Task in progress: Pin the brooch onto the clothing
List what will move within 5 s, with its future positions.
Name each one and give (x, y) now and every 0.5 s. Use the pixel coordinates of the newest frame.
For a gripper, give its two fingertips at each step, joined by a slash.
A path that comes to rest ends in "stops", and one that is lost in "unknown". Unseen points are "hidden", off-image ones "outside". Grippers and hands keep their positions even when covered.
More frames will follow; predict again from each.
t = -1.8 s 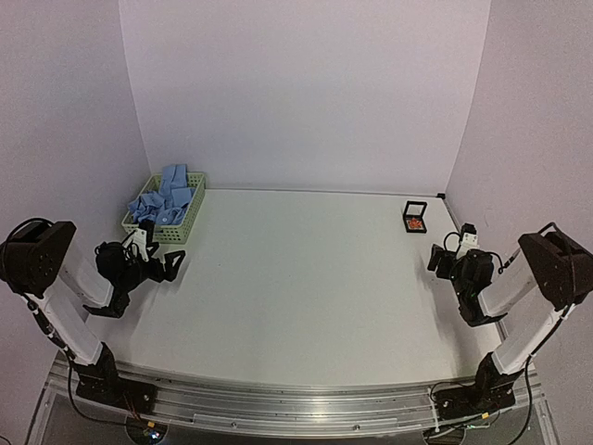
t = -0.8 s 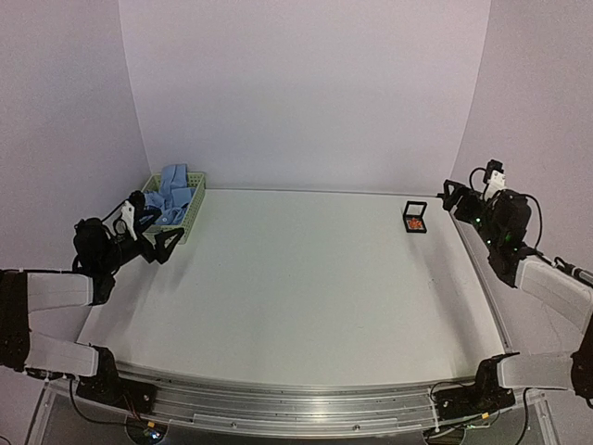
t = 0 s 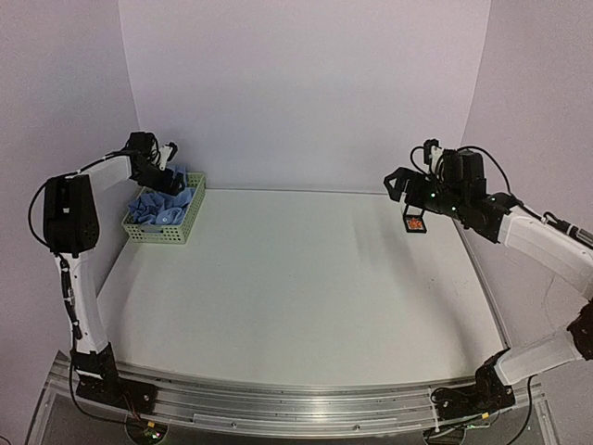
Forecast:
light blue button-up shirt: (164, 200) (164, 201) (163, 200) (165, 184) (165, 166) (177, 144) (226, 185) (258, 300) (254, 311) stops
robot's left gripper: (158, 182)/(184, 188) (161, 209)/(180, 213) (164, 201)/(165, 201) (148, 140)/(148, 141) (165, 128)/(165, 128) (153, 70)/(154, 70) (221, 50)/(222, 51) (256, 214)/(257, 216) (260, 220)/(260, 221) (259, 213)/(259, 214) (260, 213)/(260, 215)
robot's right gripper: (385, 180)/(416, 190) (372, 188)/(404, 195) (370, 183)/(403, 191) (356, 174)/(391, 180) (329, 166)/(365, 167) (303, 170)/(337, 167) (306, 148)/(340, 148) (341, 163)/(373, 169) (281, 212)/(298, 226) (273, 198)/(289, 220) (263, 209)/(277, 225)

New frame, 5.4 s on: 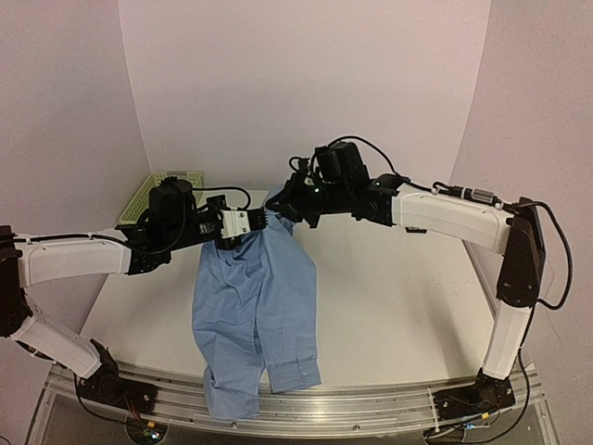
light blue button-up shirt: (256, 306) (268, 282) (268, 296) (265, 317) (269, 305) (267, 288) (263, 207) (258, 135) (235, 181) (237, 241) (285, 290)
robot's left gripper: (261, 214)/(262, 216) (236, 181)/(238, 223) (181, 145)/(190, 165) (226, 245)/(215, 280) (237, 289)/(221, 325) (237, 292)/(237, 294) (218, 98)/(218, 99) (195, 8)/(196, 9) (167, 43)/(168, 44) (168, 71)/(169, 72) (250, 188)/(251, 188)
robot's right gripper: (267, 205)/(268, 206) (278, 188)/(278, 188) (213, 312)/(213, 312) (284, 301)/(284, 301) (278, 264)/(278, 264) (280, 260)/(280, 260) (306, 92)/(307, 92) (311, 8)/(311, 8) (270, 36)/(270, 36) (307, 66)/(308, 65) (335, 179)/(335, 179)

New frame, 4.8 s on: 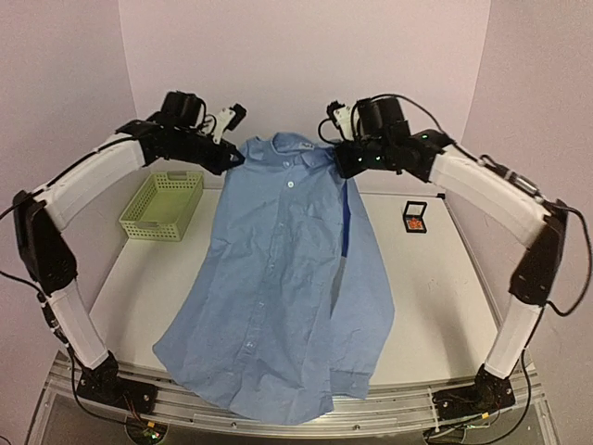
light blue button-up shirt: (284, 287) (288, 297) (289, 296) (290, 296) (290, 296) (294, 296) (302, 296) (305, 293) (305, 283) (310, 270) (312, 274)
robot's left gripper: (240, 160)/(241, 160) (256, 207)/(257, 207) (235, 194)/(257, 204) (196, 204)/(210, 219) (185, 249)/(197, 266) (200, 231)/(211, 244) (218, 237)/(228, 252) (234, 240)/(238, 249) (228, 232)/(228, 233) (205, 174)/(206, 174) (247, 182)/(247, 183)
robot's right gripper: (338, 153)/(339, 153) (332, 194)/(333, 194) (338, 195)/(365, 193) (322, 227)/(348, 228) (340, 330)/(365, 331) (352, 330)/(353, 330) (372, 317)/(372, 317) (369, 313)/(369, 313) (374, 310)/(374, 310) (373, 305)/(374, 305) (381, 301)/(381, 301)

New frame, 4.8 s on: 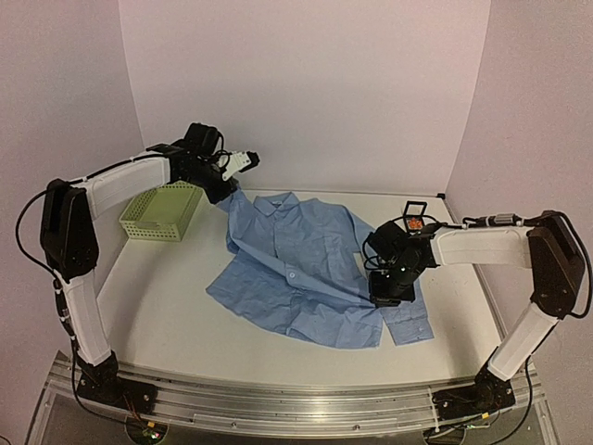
robot's left gripper: (232, 189)/(232, 189) (283, 212)/(286, 220) (269, 188)/(278, 215) (223, 237)/(233, 256) (231, 234)/(240, 246) (223, 221)/(223, 222) (191, 166)/(191, 167) (150, 246)/(150, 247) (117, 204)/(117, 205) (147, 302)/(146, 312) (144, 259)/(147, 281)
robot's right gripper: (377, 304)/(377, 304) (381, 300)/(381, 300) (380, 301)/(380, 301) (380, 301)/(380, 301) (380, 300)/(380, 300) (380, 300)/(380, 300) (393, 300)/(393, 300) (404, 302)/(404, 302) (399, 294)/(399, 294) stops

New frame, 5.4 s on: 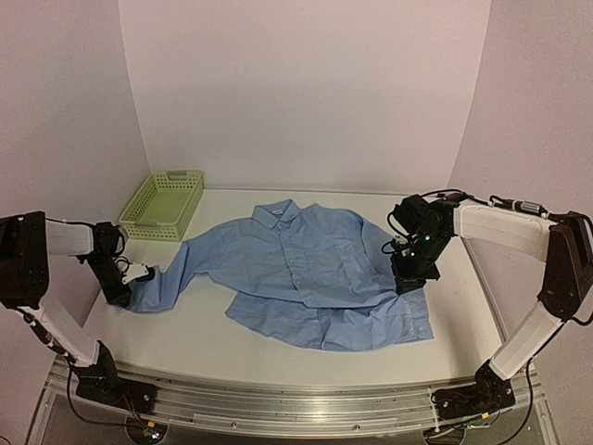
light blue button-up shirt: (302, 276) (300, 276) (300, 276) (300, 277) (300, 277) (300, 277) (298, 275) (292, 275) stops
robot's left gripper: (122, 298)/(126, 305) (101, 282)/(106, 289) (141, 241)/(147, 269) (237, 295)/(227, 327) (251, 296)/(241, 324) (248, 299)/(243, 314) (232, 316)/(232, 317) (207, 346)/(207, 348) (202, 337)/(196, 361) (230, 233)/(236, 246) (231, 242)/(238, 252)
robot's right gripper: (398, 292)/(398, 292) (409, 297)/(409, 297) (406, 297)/(408, 297) (369, 212)/(388, 215) (343, 211)/(365, 207) (347, 220)/(359, 217) (368, 209)/(368, 209) (369, 204)/(369, 204) (362, 209)/(378, 209) (387, 223)/(390, 224) (407, 305)/(407, 305)

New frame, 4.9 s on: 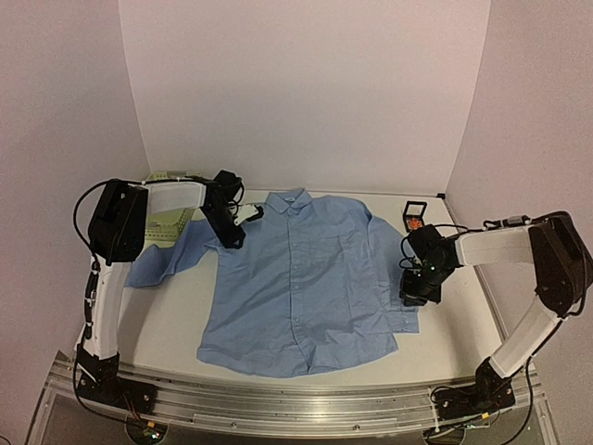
light blue button-up shirt: (290, 278) (292, 278) (296, 279) (296, 279) (296, 279) (301, 285) (305, 290) (307, 292) (307, 292) (308, 292) (315, 289)
robot's left gripper: (232, 238)/(239, 248) (230, 239)/(237, 250) (232, 234)/(238, 248) (234, 233)/(239, 251) (223, 313)/(223, 331) (228, 324)/(227, 343) (236, 334)/(233, 355) (224, 280)/(225, 302) (131, 248)/(139, 259) (123, 264)/(129, 273) (109, 265)/(117, 274)
robot's right gripper: (405, 302)/(405, 302) (433, 304)/(433, 304) (455, 295)/(456, 295) (437, 255)/(438, 255) (382, 334)/(382, 334) (392, 352)/(392, 352) (406, 363)/(406, 363) (392, 296)/(392, 296) (339, 210)/(339, 210) (339, 224)/(339, 224) (350, 221)/(350, 221)

